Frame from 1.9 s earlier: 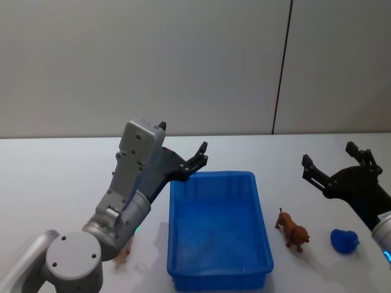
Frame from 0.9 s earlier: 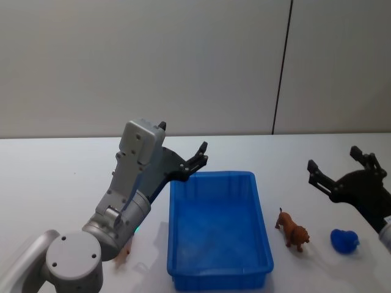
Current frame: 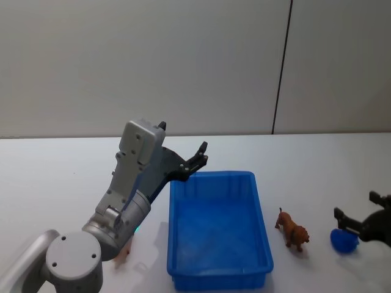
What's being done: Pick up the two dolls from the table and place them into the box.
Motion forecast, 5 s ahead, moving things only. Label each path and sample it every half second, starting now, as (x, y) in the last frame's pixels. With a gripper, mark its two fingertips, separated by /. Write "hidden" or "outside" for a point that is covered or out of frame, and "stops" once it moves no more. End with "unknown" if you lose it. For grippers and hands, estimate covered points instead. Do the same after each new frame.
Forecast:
blue rubber toy: (345, 241) (345, 241) (345, 241) (345, 241) (338, 241) (319, 219) (282, 192) (239, 187) (210, 221) (201, 206) (202, 207)
robot's right gripper: (336, 211)/(369, 195) (339, 234)/(370, 219) (335, 244)/(364, 229) (333, 246)/(358, 235) (336, 242)/(349, 237) (324, 222)/(331, 219) (287, 185)/(292, 182) (239, 181)/(244, 176) (218, 192)/(234, 174) (246, 189)/(273, 164) (279, 209)/(307, 186)

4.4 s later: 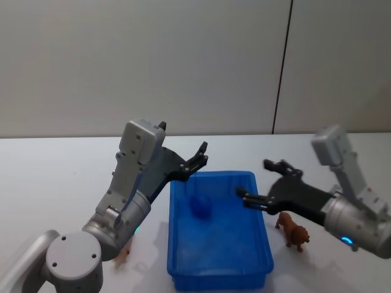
brown toy lion: (292, 231) (292, 231) (292, 231) (292, 231) (292, 230) (291, 226) (281, 205) (266, 175) (230, 222) (195, 243) (195, 243)
robot's right gripper: (238, 188)/(264, 164) (275, 203)/(302, 180) (290, 227)/(318, 205) (288, 239)/(316, 218) (283, 243)/(305, 226) (286, 236)/(298, 227) (283, 217)/(295, 207) (261, 186)/(274, 174) (232, 191)/(248, 173) (234, 192)/(260, 163) (269, 188)/(296, 162)

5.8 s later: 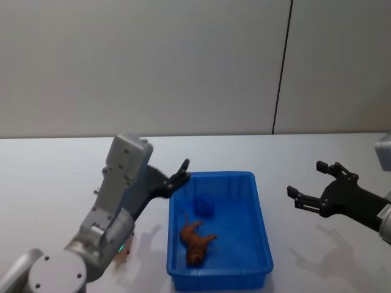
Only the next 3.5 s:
pink toy pig: (123, 238) (123, 238) (123, 238) (123, 238) (123, 237) (122, 236) (132, 209) (141, 183)
robot's left gripper: (146, 139)/(186, 158) (113, 176)/(154, 192) (103, 201)/(142, 215) (104, 220)/(142, 232) (106, 230)/(138, 240) (111, 234)/(127, 239) (109, 222)/(123, 227) (131, 180)/(145, 186)

